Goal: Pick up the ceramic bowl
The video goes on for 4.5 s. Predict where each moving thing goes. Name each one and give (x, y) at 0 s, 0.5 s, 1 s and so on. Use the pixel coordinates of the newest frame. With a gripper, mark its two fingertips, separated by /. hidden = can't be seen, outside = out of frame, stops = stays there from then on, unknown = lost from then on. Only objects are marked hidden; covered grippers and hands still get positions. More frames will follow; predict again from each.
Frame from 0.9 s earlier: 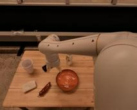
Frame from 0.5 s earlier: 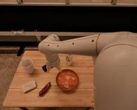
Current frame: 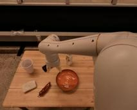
orange ceramic bowl: (67, 80) (67, 80) (67, 80) (67, 80) (67, 80) (67, 80) (67, 80) (67, 80) (65, 80) (66, 76)
robot's right gripper: (49, 73)/(62, 71) (49, 73)/(62, 71) (49, 73)/(62, 71) (50, 73)/(63, 72) (63, 72)/(75, 73) (69, 74)/(81, 76) (69, 76)/(80, 79) (70, 77)/(81, 81) (73, 80)/(77, 81) (75, 78)/(76, 78)

